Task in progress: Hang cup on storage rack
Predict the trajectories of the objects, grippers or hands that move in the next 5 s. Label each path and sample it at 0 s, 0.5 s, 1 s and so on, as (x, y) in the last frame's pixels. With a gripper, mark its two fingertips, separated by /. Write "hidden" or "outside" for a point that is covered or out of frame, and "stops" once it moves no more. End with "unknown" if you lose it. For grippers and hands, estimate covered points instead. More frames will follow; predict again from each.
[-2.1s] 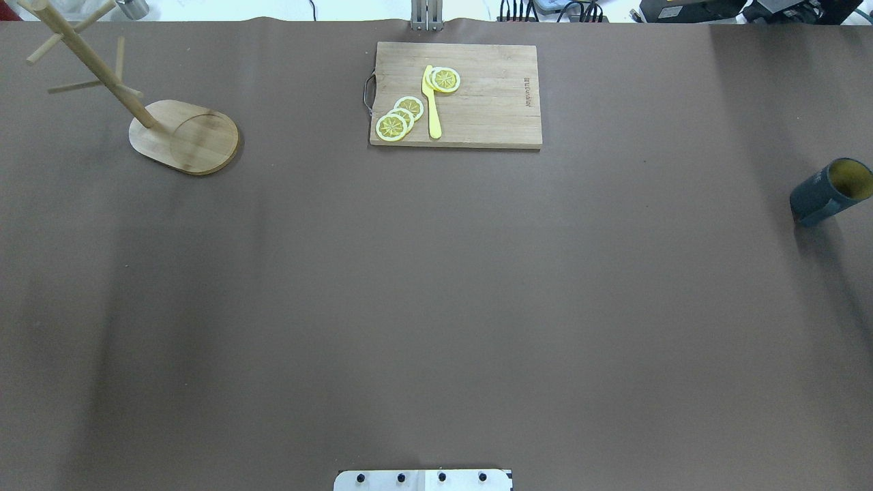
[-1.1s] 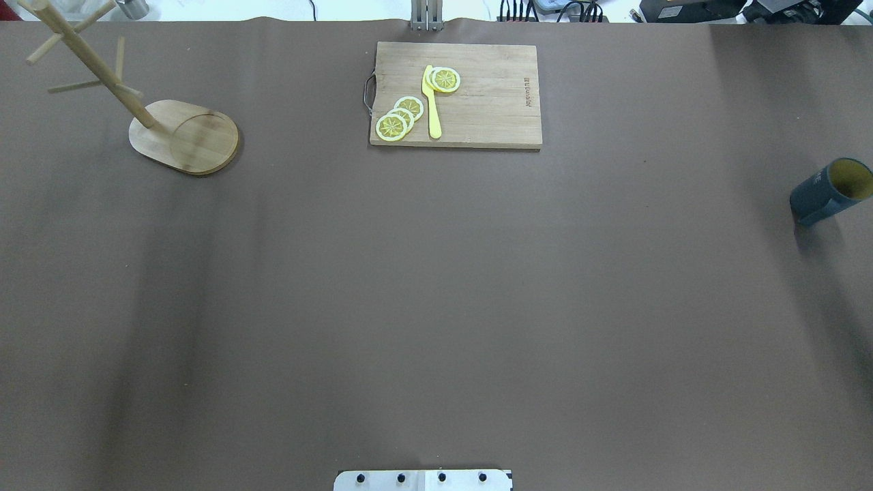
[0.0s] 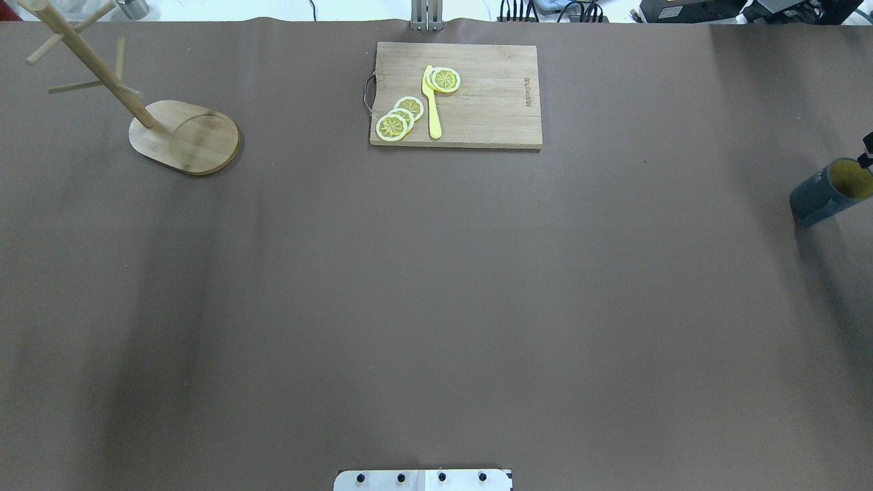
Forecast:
dark blue mug: (832, 192) (832, 192) (832, 192) (806, 185) (718, 169) (545, 208) (449, 260) (430, 270) (417, 278) stops
robot's left gripper: outside outside outside outside outside outside outside outside outside outside (141, 133)/(172, 155)
robot's right gripper: (865, 163)/outside (854, 170)/outside (840, 178)/outside (830, 171)/(833, 171) (704, 167)/(706, 168) (565, 207)/(568, 207) (480, 254)/(482, 254) (452, 267)/(455, 267) (434, 269)/(455, 268) (440, 239)/(493, 240) (544, 183)/(597, 184)

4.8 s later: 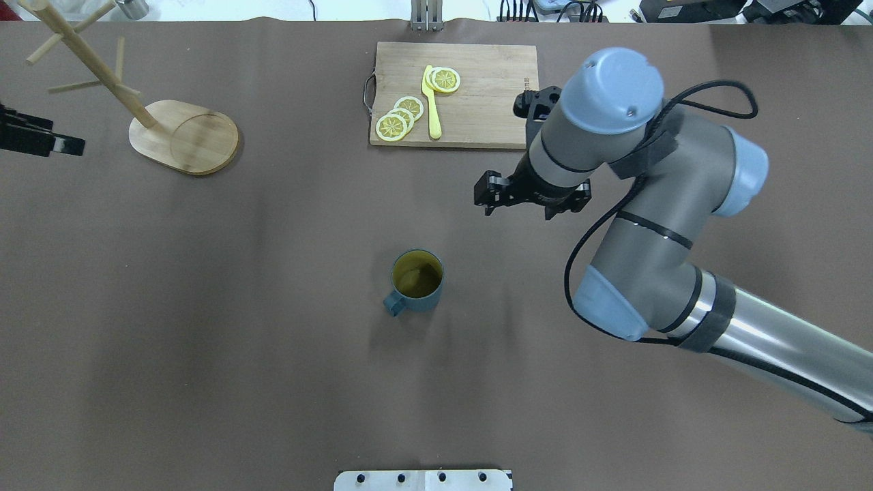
dark blue mug: (416, 281) (416, 281) (416, 281) (416, 281) (416, 281) (416, 281) (416, 281) (416, 281) (416, 281) (420, 275) (403, 209)
robot's left gripper: (56, 130)/(86, 149) (209, 145)/(244, 167) (261, 194)/(300, 218) (289, 274)/(331, 306) (332, 301)/(373, 333) (346, 304)/(386, 335) (369, 302)/(407, 334) (374, 291)/(405, 318) (375, 285)/(402, 307) (393, 288)/(403, 296) (384, 234)/(393, 239)
robot's right gripper: (492, 209)/(545, 212) (587, 163)/(639, 163) (657, 131)/(707, 127) (674, 119)/(722, 114) stops

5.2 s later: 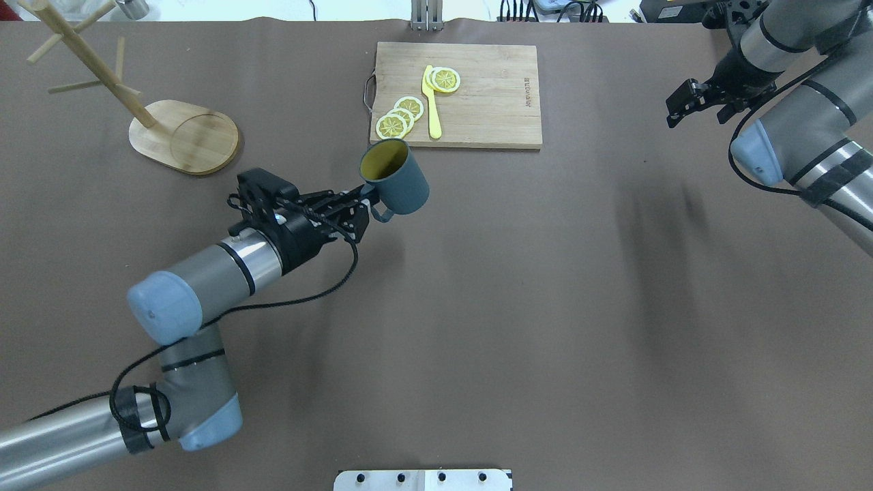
dark blue mug: (394, 179) (314, 78) (228, 4) hidden hidden hidden (131, 9) (126, 19) (121, 29) stops
robot's left gripper: (366, 192)/(375, 195) (282, 92)/(287, 87) (202, 19)/(201, 6) outside outside (122, 3)/outside (107, 22)/(98, 8) (103, 35)/(94, 22) (98, 48)/(88, 35) (94, 71)/(58, 22) (54, 89)/(20, 24)
robot's right gripper: (673, 123)/(720, 119) (677, 120)/(724, 115) (678, 116)/(724, 110) (675, 113)/(722, 106) (672, 110)/(719, 104) (669, 113)/(716, 107) (667, 115)/(713, 109) (658, 118)/(705, 113) stops

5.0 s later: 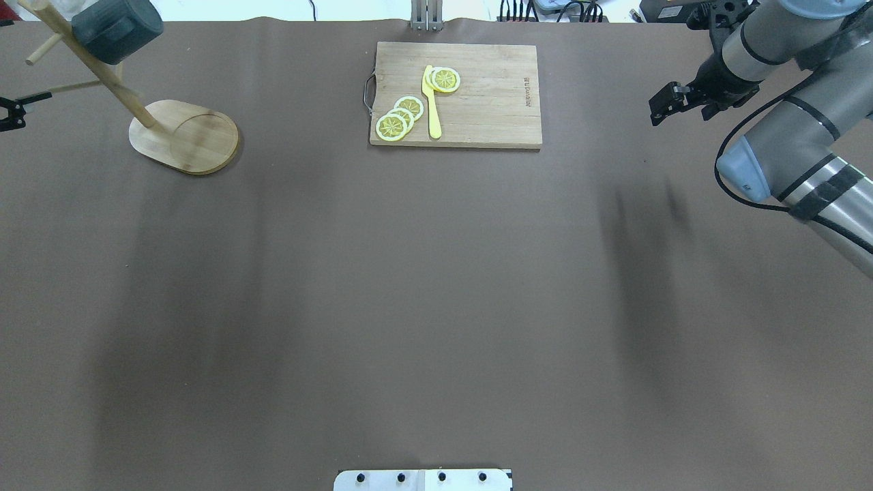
robot's left gripper: (50, 94)/(18, 29) (2, 124)/outside outside outside outside outside outside outside outside outside outside
robot's right gripper: (657, 121)/(704, 115) (657, 121)/(704, 115) (661, 115)/(709, 109) (670, 111)/(718, 103) (712, 99)/(762, 90) (817, 98)/(869, 90) outside outside outside outside outside

